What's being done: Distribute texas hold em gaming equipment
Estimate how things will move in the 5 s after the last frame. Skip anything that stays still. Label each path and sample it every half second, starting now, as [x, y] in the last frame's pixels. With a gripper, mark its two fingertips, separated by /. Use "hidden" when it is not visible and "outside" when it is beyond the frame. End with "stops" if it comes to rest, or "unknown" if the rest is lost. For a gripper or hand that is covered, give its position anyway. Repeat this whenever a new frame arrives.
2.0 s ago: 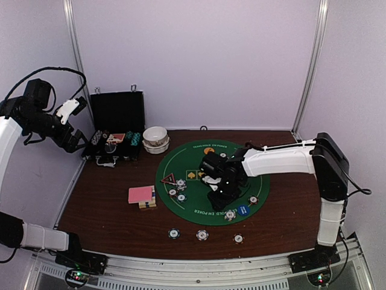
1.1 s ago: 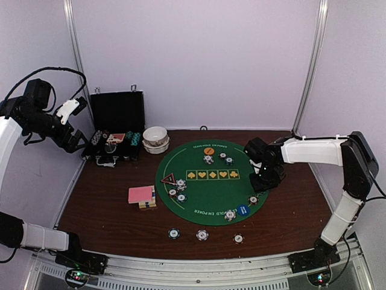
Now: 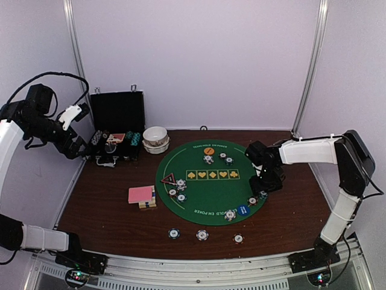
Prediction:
robot's left gripper: [76, 136]/[90, 150] [99, 157]/[107, 172] [123, 173]/[123, 191] [131, 179]/[127, 198] [133, 182]/[130, 202] [134, 184]/[131, 203] [135, 184]/[132, 203] [136, 184]/[133, 203] [136, 185]/[134, 203] [138, 187]/[135, 205] [137, 189]/[135, 208]
robot's right gripper: [255, 194]/[270, 190] [243, 167]/[265, 165] [217, 174]/[241, 170] [208, 177]/[233, 172] [205, 179]/[230, 173] [205, 179]/[230, 174] [204, 180]/[228, 175] [203, 181]/[228, 175] [203, 181]/[228, 175] [204, 182]/[228, 176] [205, 183]/[229, 178]

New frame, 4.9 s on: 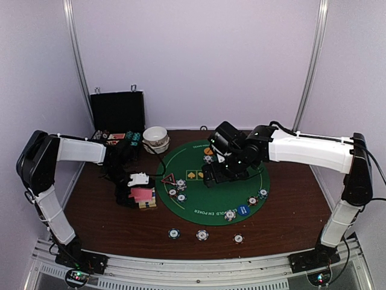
red-backed card deck: [141, 195] [141, 195] [141, 195] [141, 194] [141, 185] [144, 174] [148, 173] [149, 174] [150, 175] [151, 173] [152, 169]
red-backed playing card: [141, 194] [141, 194] [141, 194] [141, 193] [141, 184] [144, 172] [148, 171] [149, 172] [150, 173] [151, 171] [152, 167]
robot's left gripper: [137, 189]/[135, 208] [137, 190]/[136, 207] [138, 193]/[136, 205] [137, 192]/[136, 205] [136, 184]/[136, 197] [140, 171]/[140, 186] [144, 174]/[143, 189] [146, 173]/[145, 187] [146, 173]/[145, 188] [147, 172]/[146, 187] [148, 169]/[147, 184]
robot's right gripper: [204, 183]/[229, 177] [205, 183]/[229, 177] [206, 183]/[229, 178] [204, 183]/[227, 178] [203, 181]/[227, 178] [175, 170]/[192, 179] [164, 168]/[175, 179] [161, 172]/[169, 182] [160, 171]/[168, 181] [156, 172]/[162, 182] [149, 173]/[150, 175]

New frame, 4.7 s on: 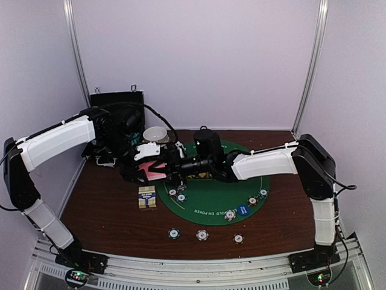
red-backed card deck: [152, 171] [153, 168] [153, 167] [153, 169] [152, 173] [150, 176] [148, 178] [146, 179] [145, 179] [144, 179] [141, 177]
red-backed playing card: [152, 169] [153, 166] [153, 165] [153, 167] [152, 171] [151, 174] [150, 176] [149, 177] [148, 176] [147, 175] [157, 170]
robot's left gripper: [148, 169]/[147, 184] [150, 164]/[150, 186] [154, 165]/[154, 184] [152, 166]/[152, 181] [152, 169]/[151, 184] [150, 171]/[149, 186] [147, 174]/[146, 189] [144, 174]/[144, 189] [143, 174]/[143, 189] [143, 175]/[142, 190] [140, 174]/[141, 188]
robot's right gripper: [149, 170]/[154, 178] [149, 171]/[150, 174] [149, 170]/[150, 173] [150, 172]/[151, 174] [150, 172]/[154, 182] [151, 174]/[157, 182] [153, 176]/[159, 184] [158, 176]/[163, 181] [160, 177]/[161, 178] [158, 175]/[159, 176] [163, 173]/[163, 173]

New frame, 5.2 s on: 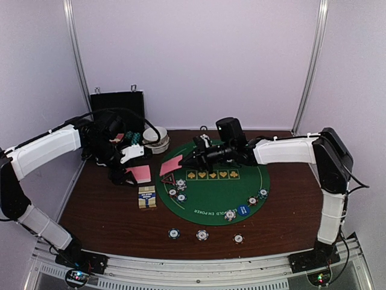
red-backed playing card: [171, 165] [169, 163] [169, 169] [169, 172] stops
red-backed playing card: [138, 173] [136, 174] [135, 174] [134, 175] [134, 175] [135, 173] [136, 172] [137, 171] [141, 171] [146, 170] [154, 167]
robot's right gripper: [179, 165]/[179, 165] [177, 158]/[177, 158] [175, 169]/[176, 170] [171, 164]/[182, 170] [161, 161]/[172, 171] [146, 163]/[156, 176] [136, 167]/[146, 179] [134, 171]/[142, 181] [141, 170]/[147, 178] [149, 169]/[153, 174] [155, 168]/[155, 168]

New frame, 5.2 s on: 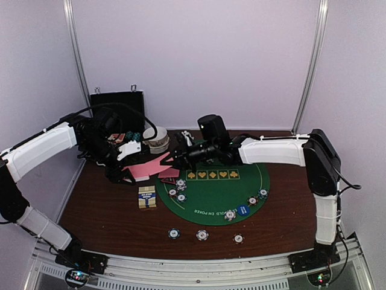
red-backed playing card: [158, 164] [195, 146] [212, 145] [209, 147] [211, 149] [211, 150] [211, 150] hidden [211, 150] stops
robot's right gripper: [162, 164]/[162, 164] [198, 143]/[198, 143] [215, 143]/[215, 144] [213, 144]/[214, 146] [215, 140]/[223, 144] [216, 128]/[228, 135] [172, 159]/[185, 171] [148, 164]/[159, 177] [138, 165]/[148, 177] [133, 170]/[142, 180] [140, 170]/[146, 178]

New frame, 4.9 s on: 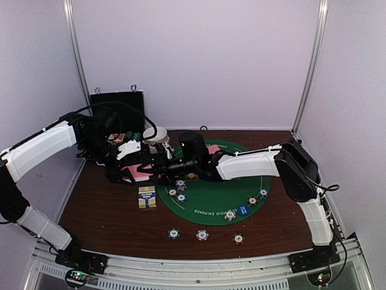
red-backed playing card: [139, 171] [144, 171] [145, 169] [151, 168] [161, 166] [199, 172] [224, 198] [223, 201] stops
robot's right gripper: [139, 170]/[145, 178] [147, 168]/[151, 173] [155, 170]/[156, 171] [158, 165]/[158, 165] [167, 161]/[167, 161] [215, 171]/[215, 171] [233, 193]/[233, 193] [230, 191]/[230, 191] [235, 192]/[242, 195] [221, 173]/[241, 175] [195, 166]/[216, 171]

